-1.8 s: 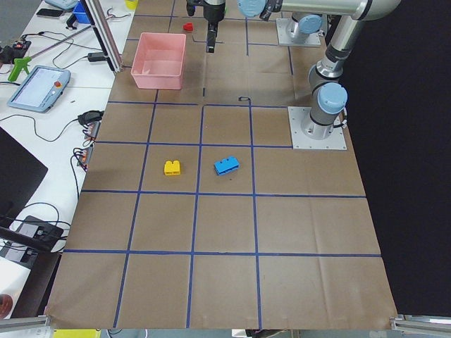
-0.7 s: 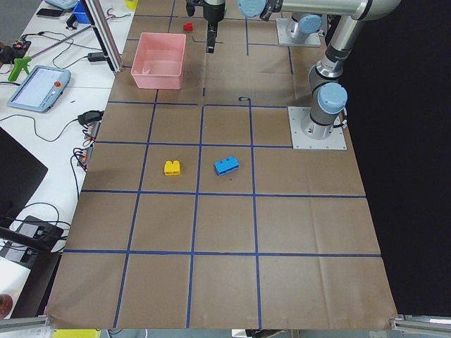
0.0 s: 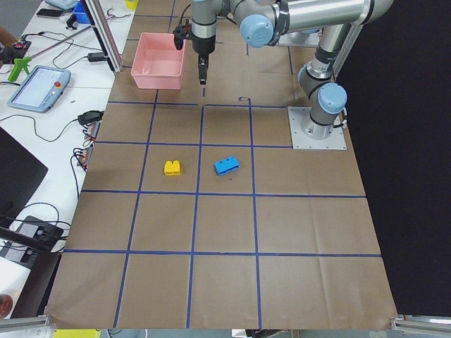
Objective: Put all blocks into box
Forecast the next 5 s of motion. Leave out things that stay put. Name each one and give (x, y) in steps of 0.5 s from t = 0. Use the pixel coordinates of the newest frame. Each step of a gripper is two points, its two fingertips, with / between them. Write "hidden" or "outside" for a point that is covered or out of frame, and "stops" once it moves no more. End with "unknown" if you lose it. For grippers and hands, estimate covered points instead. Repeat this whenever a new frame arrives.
blue block: (226, 165) (226, 165) (226, 165) (226, 165) (226, 165) (226, 165) (226, 165) (226, 165) (226, 165) (226, 165) (220, 156)
robot's left gripper: (203, 86)/(204, 70) (215, 136)/(208, 117) (226, 157)/(214, 139) (236, 156)/(224, 140) (237, 160)/(227, 146) (227, 169)/(218, 155) (222, 174)/(214, 160) (224, 174)/(216, 160) (226, 173)/(219, 160) (226, 172)/(220, 162) (222, 171)/(217, 160)
robot's right gripper: outside outside outside outside outside outside (220, 2)/outside (221, 6)/outside (220, 9)/(222, 2) (221, 13)/(223, 6) (222, 13)/(223, 8)

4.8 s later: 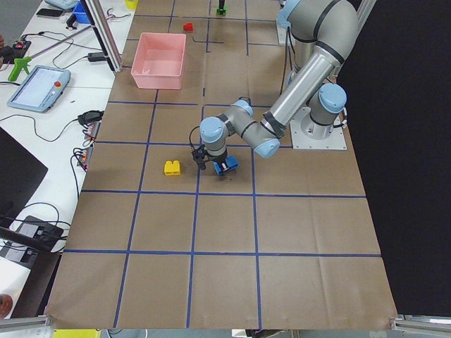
blue block: (225, 165) (208, 138) (190, 110) (173, 83) (168, 74) (163, 64) (158, 62) (154, 72) stops
robot's left gripper: (225, 172)/(219, 161) (212, 162)/(207, 151) (191, 128)/(188, 116) (167, 89)/(169, 78) (156, 59)/(157, 49) (158, 62)/(159, 53) (156, 61)/(154, 49) (151, 54)/(150, 40) (140, 70)/(142, 55) (138, 117)/(141, 99) (158, 150)/(160, 131)
robot's right gripper: (222, 14)/(224, 8) (222, 12)/(223, 7) (222, 7)/(222, 2) outside outside outside outside (165, 7)/(169, 7) (160, 29)/(165, 29) (159, 39)/(164, 39) (162, 37)/(169, 34)

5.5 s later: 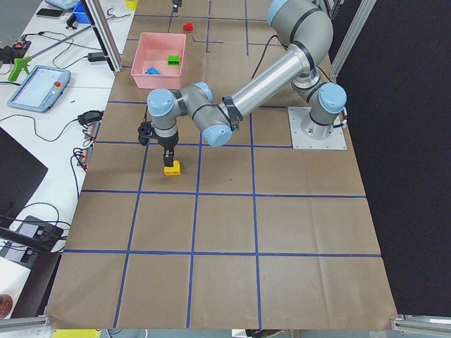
yellow block: (172, 168) (172, 168) (172, 168) (172, 167) (172, 167) (173, 167) (162, 149) (154, 122) (153, 78) (160, 65) (170, 67)
red block: (188, 27) (188, 27) (188, 27) (188, 27) (188, 27) (187, 27) (186, 19) (185, 13) hidden hidden hidden
robot's left gripper: (171, 165)/(173, 147) (173, 172)/(174, 154) (172, 176)/(172, 158) (173, 176)/(173, 159) (172, 175)/(172, 159) (172, 173)/(172, 161) (166, 167)/(166, 155) (148, 123)/(149, 111) (150, 79)/(149, 69) (157, 62)/(152, 53) (157, 59)/(150, 47)
robot's right gripper: (176, 12)/(180, 7) (189, 3)/outside (190, 17)/(191, 8) (189, 27)/(189, 17) (190, 32)/(190, 24) (191, 32)/(191, 27) (189, 27)/(189, 23) (189, 12)/(189, 9) (186, 15)/(187, 13) (181, 22)/(182, 22) (168, 21)/(169, 20)

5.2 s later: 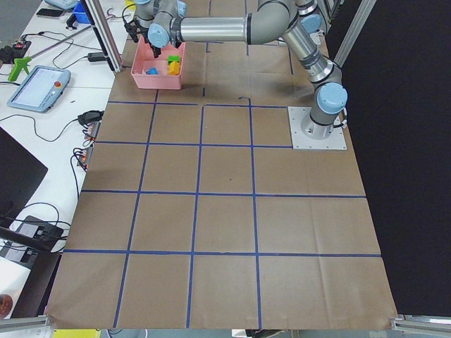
robot's left gripper: (156, 58)/(148, 44) (149, 65)/(142, 50) (146, 83)/(143, 66) (163, 63)/(163, 48) (181, 41)/(185, 27) (198, 49)/(203, 36) (209, 57)/(213, 43) (210, 57)/(213, 43) (208, 56)/(211, 42) (205, 55)/(208, 41) (204, 55)/(206, 40)
robot's right gripper: (165, 21)/(167, 20) (166, 18)/(169, 16) (175, 8)/(177, 3) outside outside outside outside outside stops

